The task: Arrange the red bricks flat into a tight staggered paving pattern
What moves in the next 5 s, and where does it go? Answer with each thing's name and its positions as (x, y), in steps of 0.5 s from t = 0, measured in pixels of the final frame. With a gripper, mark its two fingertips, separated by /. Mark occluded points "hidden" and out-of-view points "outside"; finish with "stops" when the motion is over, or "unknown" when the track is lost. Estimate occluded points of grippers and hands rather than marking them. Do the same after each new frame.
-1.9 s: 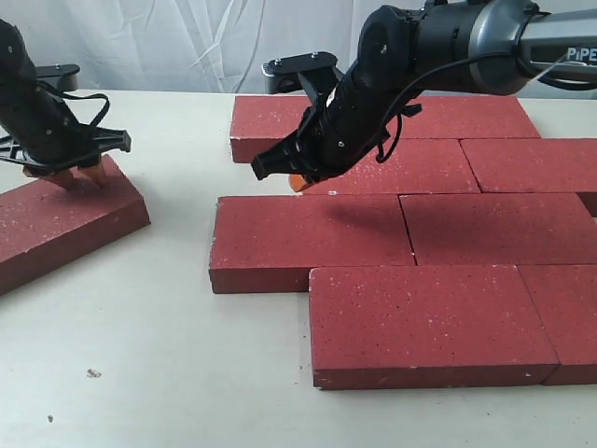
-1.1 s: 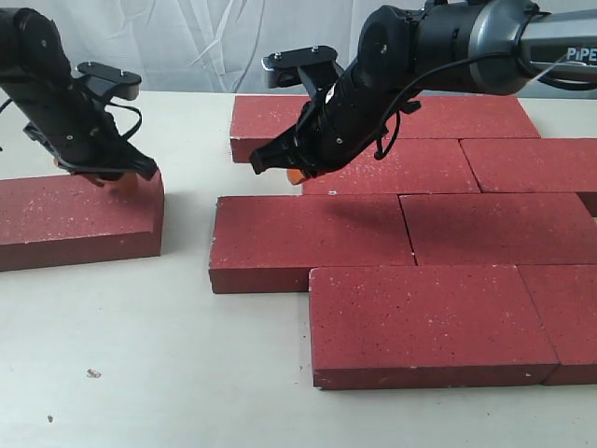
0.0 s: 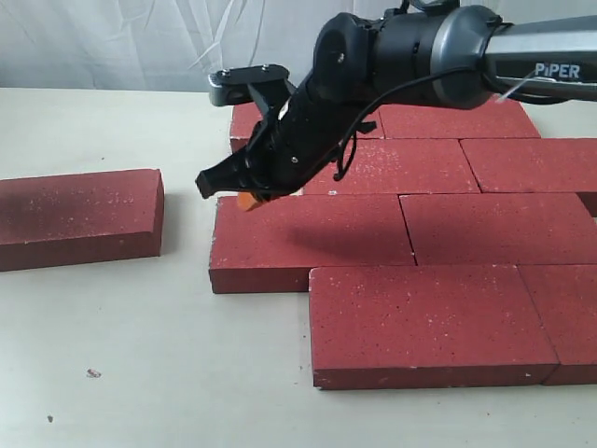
red brick: (69, 219) (79, 217) (90, 216) (103, 203) (123, 194) (132, 187) stops
robot's left gripper: outside outside outside (11, 198)/(11, 198) (40, 199)/(40, 199) (45, 190)/(45, 190) (49, 178)/(50, 178) (50, 173)/(50, 173) (52, 174)/(52, 173) (55, 164)/(56, 163) (53, 162)/(53, 162)
robot's right gripper: (242, 205)/(242, 205) (139, 189)/(139, 189) (98, 242)/(98, 242) (142, 240)/(142, 240) (154, 222)/(154, 222) (164, 199)/(164, 199) (219, 112)/(219, 112) (244, 169)/(244, 169) (228, 190)/(228, 190) (227, 192)/(227, 192) (262, 174)/(262, 174)

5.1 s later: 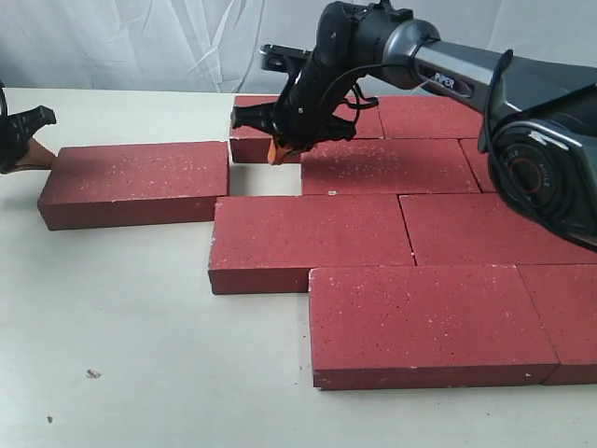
red brick: (136, 185) (146, 184) (152, 184) (152, 184) (152, 184) (152, 184) (184, 179) (207, 175) (212, 175) stops
robot's left gripper: (53, 162)/(53, 162) (72, 163)/(73, 163) (53, 143)/(53, 142) (33, 137)/(34, 137) (27, 156)/(27, 156) (55, 182)/(56, 182) (99, 175)/(99, 175) (136, 176)/(136, 176) (129, 183)/(129, 183) (113, 186)/(113, 185) (101, 157)/(102, 157)
robot's right gripper: (270, 163)/(270, 163) (276, 151)/(276, 151) (278, 148)/(278, 148) (289, 153)/(289, 153) (275, 131)/(275, 131) (332, 108)/(332, 108) (346, 104)/(346, 104) (346, 104)/(346, 104) (346, 104)/(346, 104) (337, 115)/(337, 115) (329, 120)/(329, 120)

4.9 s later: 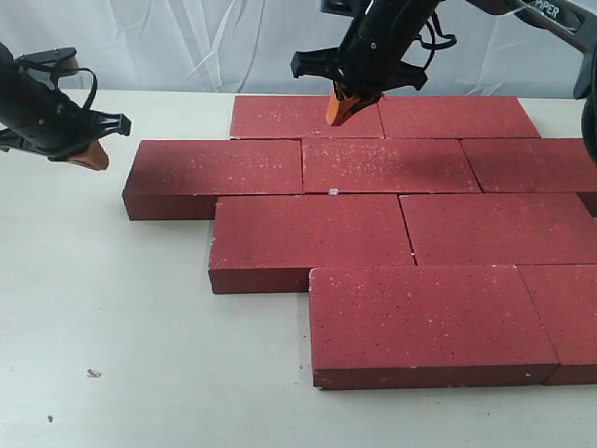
robot's left gripper: (105, 163)/(106, 163) (87, 145)/(88, 145) (80, 124)/(80, 124) (44, 211)/(44, 211) outside outside outside stops
robot's right gripper: (332, 122)/(332, 122) (331, 100)/(331, 100) (380, 170)/(380, 170) (435, 183)/(435, 183) (494, 171)/(494, 171) (565, 178)/(565, 178) (533, 169)/(533, 169) (562, 172)/(562, 172) outside outside outside

